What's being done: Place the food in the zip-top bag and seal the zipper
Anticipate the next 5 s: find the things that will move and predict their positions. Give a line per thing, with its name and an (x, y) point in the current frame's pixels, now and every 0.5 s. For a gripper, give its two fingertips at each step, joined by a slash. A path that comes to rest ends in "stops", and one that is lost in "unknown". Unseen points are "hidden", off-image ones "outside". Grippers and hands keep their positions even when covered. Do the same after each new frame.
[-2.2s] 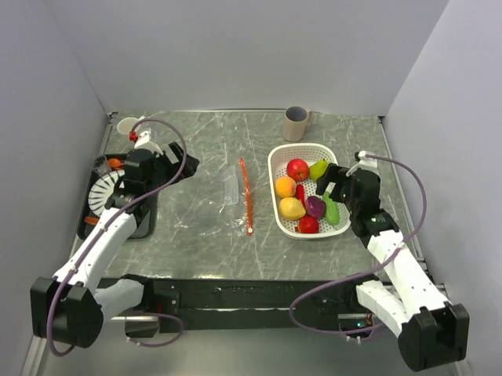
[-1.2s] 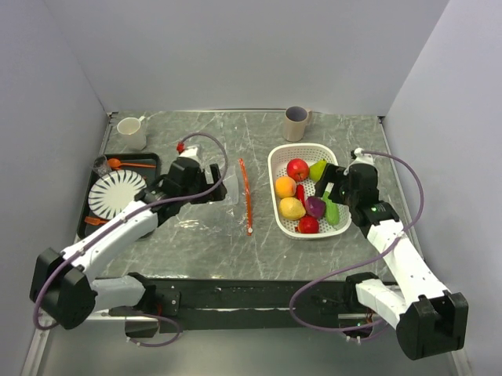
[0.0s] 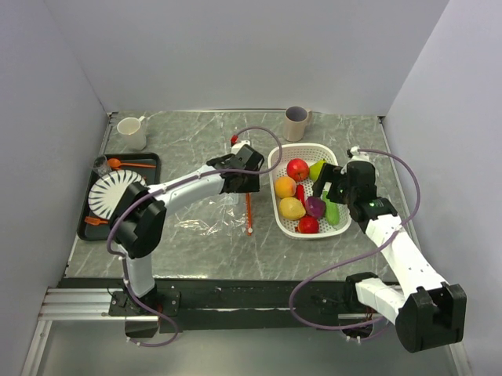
robot's left gripper: (237, 189)/(254, 188) (242, 195)/(245, 195) (240, 196)/(240, 196) (239, 190)/(239, 190) (240, 194)/(240, 194) (226, 189)/(226, 189) (209, 182)/(209, 182) (223, 187)/(223, 187) (227, 193)/(227, 193) stops
robot's right gripper: (314, 186)/(339, 191) (314, 186)/(338, 192) (295, 183)/(312, 187) (261, 193)/(270, 195) (245, 192)/(253, 193) (250, 193)/(250, 193) (245, 191)/(251, 191) (266, 171)/(289, 173) (284, 184)/(307, 188) (277, 185)/(297, 189) (278, 188)/(294, 190)

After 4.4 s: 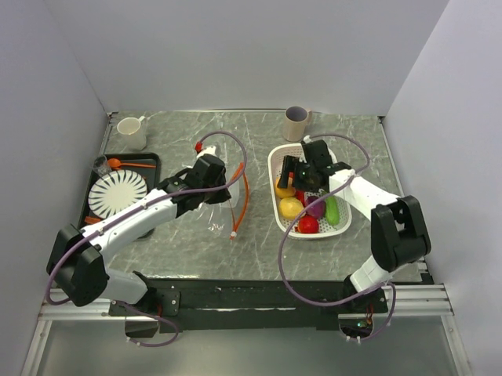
orange fruit: (285, 186) (285, 186) (286, 182) (276, 182) (254, 192) (245, 190) (219, 196) (197, 206) stops
robot's left gripper: (229, 194)/(229, 194) (228, 194)/(228, 194) (228, 194)/(228, 194) (229, 194)/(229, 194) (232, 194)/(232, 194) (234, 192)/(234, 192) (225, 182)/(225, 182) (225, 185)/(225, 185) (227, 187)/(227, 187) stops
robot's right gripper: (279, 186)/(299, 189) (278, 188)/(293, 190) (279, 181)/(296, 184) (270, 188)/(284, 190) (248, 202)/(261, 202) (237, 192)/(252, 192) (243, 183)/(264, 182) (281, 194)/(306, 197) (282, 207)/(305, 205) (280, 209)/(301, 207) (284, 209)/(297, 207)

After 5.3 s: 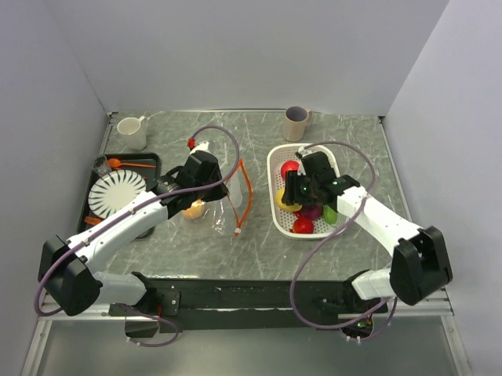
yellow lemon: (289, 200) (282, 189) (262, 195) (248, 199) (236, 206) (215, 207) stops
purple onion: (311, 209) (311, 208) (311, 208) (311, 208) (311, 208) (311, 208) (311, 208) (310, 208) (310, 208) (309, 208) (305, 201)
robot's right gripper: (284, 200)/(298, 199) (280, 190)/(293, 189) (260, 196)/(271, 195) (246, 198)/(257, 198) (237, 190)/(252, 189) (250, 184)/(271, 183) (297, 194)/(321, 199) (300, 203)/(324, 209) (299, 206)/(321, 211) (298, 205)/(319, 210) (295, 198)/(315, 202)

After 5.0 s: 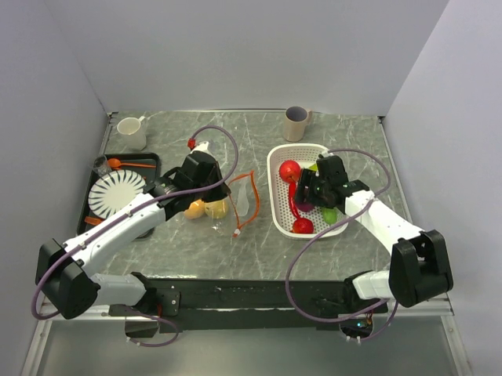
clear zip-top bag with orange zipper: (220, 201) (220, 202) (221, 202) (223, 202) (222, 198) (219, 197) (218, 197) (212, 190) (206, 186) (203, 201) (204, 202)
orange fruit: (195, 208) (195, 208) (195, 208) (198, 209) (196, 211) (192, 211) (192, 211) (194, 205) (190, 208) (178, 224) (177, 223)
yellow lemon: (216, 208) (216, 208) (216, 208) (220, 208) (218, 205) (215, 205) (214, 204) (208, 193) (195, 188) (184, 201) (191, 199)
purple onion: (305, 201) (297, 197) (272, 204) (252, 200) (241, 200) (231, 205) (230, 204) (218, 196) (204, 203) (199, 215) (201, 215)
robot's left gripper: (229, 191)/(229, 191) (232, 192)/(232, 192) (235, 192)/(235, 192) (237, 190)/(237, 190) (226, 185)/(226, 185) (223, 183)/(223, 183) (222, 183)/(222, 183) (199, 177)/(199, 177) (180, 168)/(180, 168) (201, 176)/(201, 176) (208, 182)/(208, 182)
robot's right gripper: (295, 198)/(315, 202) (288, 193)/(306, 198) (262, 204)/(279, 204) (242, 196)/(260, 196) (245, 180)/(267, 179) (252, 195)/(272, 196) (248, 203)/(258, 203) (238, 178)/(238, 178) (226, 166)/(226, 166) (237, 195)/(241, 195) (247, 184)/(268, 185)

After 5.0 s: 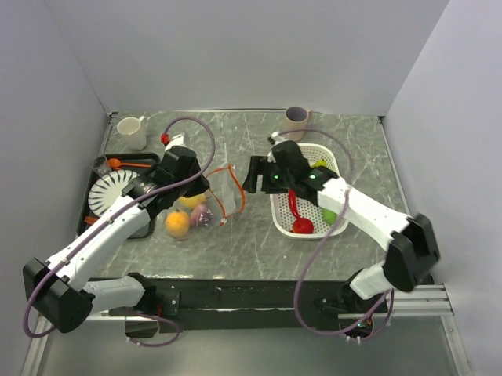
clear zip-top bag with orange zipper: (204, 202) (205, 203) (207, 203) (208, 202) (208, 202) (208, 202) (208, 203) (209, 203) (210, 204) (213, 205) (214, 205)
orange fruit: (177, 223) (178, 223) (180, 223) (181, 223) (181, 223) (181, 223) (181, 223) (181, 223) (182, 223) (187, 224) (187, 226)
yellow lemon: (191, 199) (192, 199) (193, 199) (194, 199) (195, 199) (195, 199) (195, 199) (195, 199) (196, 199) (201, 199) (203, 199)
red pomegranate: (303, 226) (303, 226) (303, 226) (303, 226) (302, 226) (301, 219) (291, 208) (265, 193) (242, 188) (230, 193) (226, 210)
robot's left gripper: (208, 182)/(208, 182) (210, 183)/(210, 183) (211, 183)/(211, 183) (213, 182)/(213, 182) (213, 183)/(213, 183) (213, 183)/(213, 183) (214, 184)/(214, 184) (217, 185)/(217, 185) (218, 186)/(218, 186) (215, 183)/(215, 183) (214, 182)/(214, 182)
robot's right gripper: (244, 186)/(265, 187) (282, 185)/(304, 190) (291, 208)/(313, 213) (291, 218)/(314, 222) (294, 225)/(309, 226) (294, 214)/(311, 216) (286, 206)/(302, 208) (257, 182)/(271, 184) (233, 189)/(248, 189) (222, 185)/(244, 182) (268, 168)/(294, 171)

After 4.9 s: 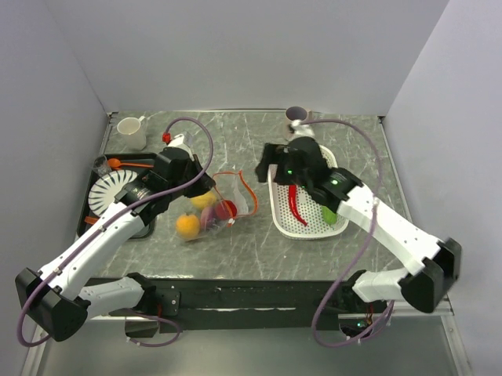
green cucumber: (329, 208) (329, 208) (328, 207) (322, 205) (319, 204) (317, 203) (311, 199) (292, 198) (268, 203) (245, 205) (238, 199)
robot's left gripper: (214, 182)/(214, 182) (216, 182)/(216, 182) (217, 183)/(217, 183) (217, 183)/(217, 183) (217, 183)/(217, 183) (217, 183)/(217, 183) (217, 183)/(217, 183) (219, 184)/(219, 184) (222, 186)/(222, 186) stops
robot's right gripper: (257, 170)/(283, 171) (305, 187)/(331, 195) (310, 201)/(335, 208) (310, 207)/(332, 212) (307, 205)/(329, 210) (311, 209)/(324, 213) (304, 208)/(317, 211) (286, 197)/(297, 199) (253, 210)/(260, 207) (246, 216)/(254, 213) (238, 206)/(246, 204)

